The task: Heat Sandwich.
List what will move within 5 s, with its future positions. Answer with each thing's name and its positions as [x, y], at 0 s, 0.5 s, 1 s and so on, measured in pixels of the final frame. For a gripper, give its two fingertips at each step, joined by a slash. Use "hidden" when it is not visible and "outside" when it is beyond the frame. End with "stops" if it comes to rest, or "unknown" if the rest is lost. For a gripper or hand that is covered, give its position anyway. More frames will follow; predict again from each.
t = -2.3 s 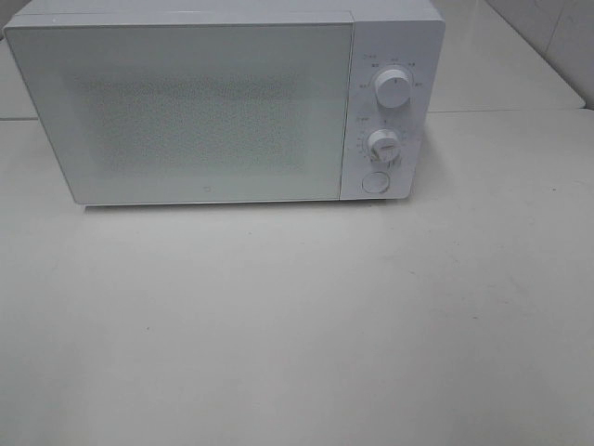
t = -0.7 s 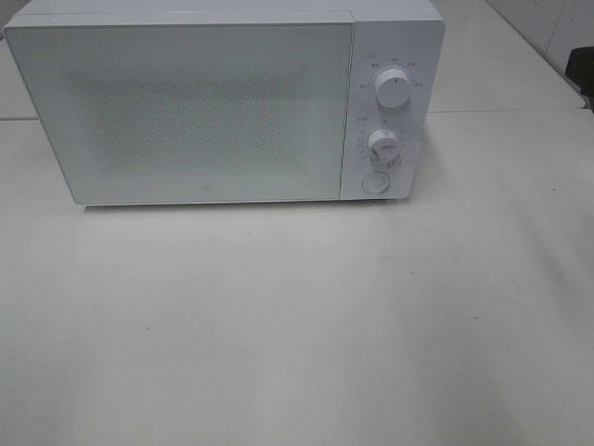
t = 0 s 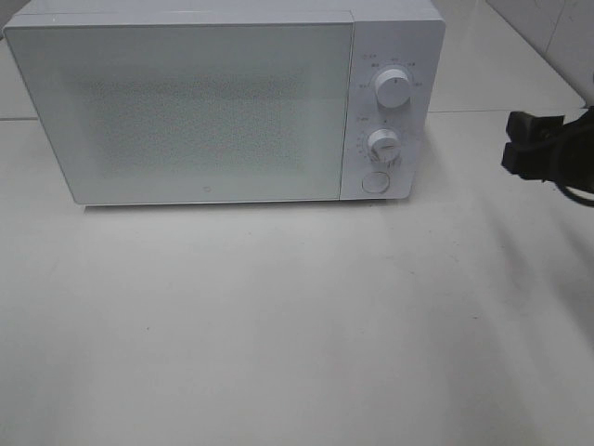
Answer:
black robot gripper: [513, 128]/[518, 126] [448, 163]/[453, 162] [383, 198]/[389, 198] [370, 209]/[375, 209] [373, 209]/[378, 210] [383, 204]/[386, 207] [392, 206]/[394, 210] [398, 212]/[399, 216] [404, 217]/[405, 223] [399, 202]/[399, 207] [390, 183]/[390, 188]

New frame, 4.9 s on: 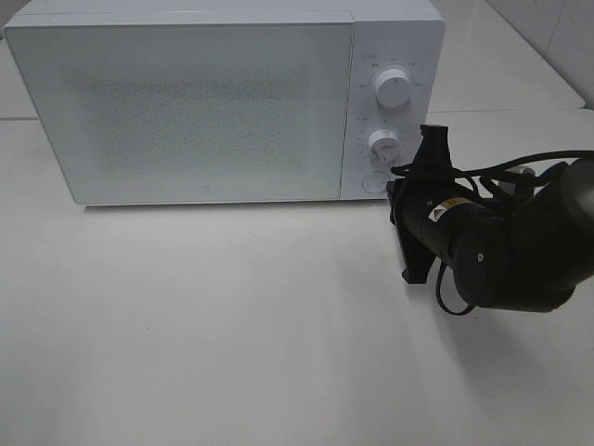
white microwave door: [190, 112] [190, 112] [190, 112] [190, 113] [183, 126] [143, 181] [104, 207] [98, 208] stops
black robot gripper: [393, 186]/[393, 190] [380, 182]/[380, 186] [376, 180]/[376, 185] [376, 179]/[376, 184] [374, 178]/[374, 183] [374, 178]/[374, 183] [373, 178]/[373, 183] [372, 177]/[372, 181] [372, 184]/[372, 189] [373, 203]/[376, 207] [375, 221]/[379, 226]

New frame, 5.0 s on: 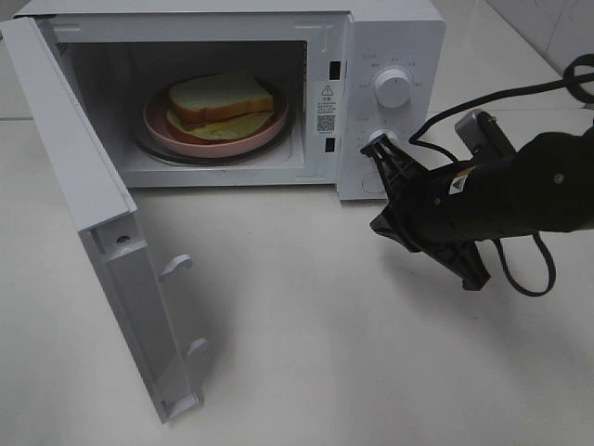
black robot gripper: [375, 221]/[379, 226] [395, 262]/[400, 268] [416, 279]/[423, 286] [438, 289]/[446, 297] [448, 298]/[458, 304] [448, 311]/[471, 307] [438, 298]/[473, 287] [416, 263]/[455, 252] [366, 229]/[400, 217] [319, 199]/[347, 184] [282, 188]/[303, 163]

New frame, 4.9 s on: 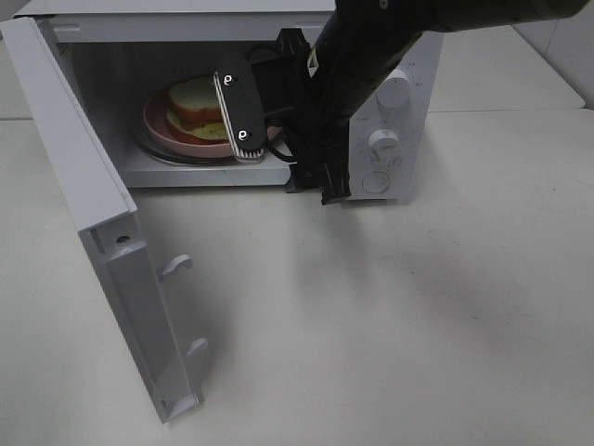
pink plate: [215, 118] [215, 118] [215, 118] [215, 118] [216, 118] [219, 118] [224, 119] [227, 121] [226, 125] [220, 130] [220, 138]
sandwich: [220, 106] [220, 106] [220, 106] [220, 106] [220, 106] [223, 106] [228, 108] [231, 110] [229, 113] [222, 119] [220, 125]
black robot gripper: [287, 189]/[311, 165] [262, 188]/[274, 153] [252, 180]/[263, 145] [242, 172]/[252, 137] [237, 163]/[245, 135] [241, 156]/[245, 141] [246, 155]/[248, 144] [251, 156]/[252, 147] [257, 159]/[258, 149] [264, 162]/[265, 153] [274, 166]/[275, 157]

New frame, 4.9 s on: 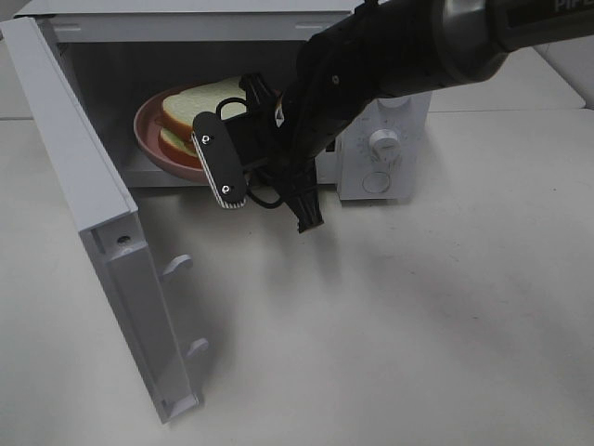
pink plate: [218, 135] [228, 149] [245, 158] [278, 176] [314, 200] [346, 218] [383, 222] [433, 212] [506, 201] [567, 195] [592, 188]
sandwich: [218, 123] [227, 137] [243, 145] [276, 162] [310, 186] [342, 204] [379, 206] [430, 195] [504, 186] [568, 181] [592, 173]
black robot gripper: [270, 164]/[271, 154] [288, 178]/[289, 169] [310, 187]/[311, 177] [348, 204]/[349, 195] [388, 232]/[389, 222] [425, 253]/[426, 243] [466, 258]/[467, 248] [518, 247]/[519, 237] [573, 238]/[574, 228] [592, 236]/[592, 225] [592, 237]/[592, 226]

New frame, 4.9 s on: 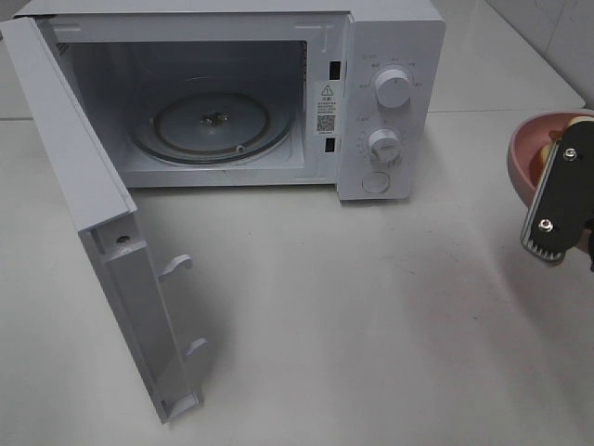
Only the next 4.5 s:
pink plate: [592, 186] [592, 197] [592, 208] [592, 219] [592, 237] [592, 288] stops
sandwich: [592, 171] [592, 182] [592, 192] hidden hidden hidden hidden [592, 279] stops
black robot gripper: [592, 234]/[592, 224] [587, 247]/[589, 236] [573, 256]/[578, 246] [551, 255]/[558, 247] [560, 271]/[566, 263] [549, 309]/[560, 299] [541, 311]/[559, 298] [533, 313]/[557, 298] [526, 305]/[555, 288] [510, 291]/[545, 269]

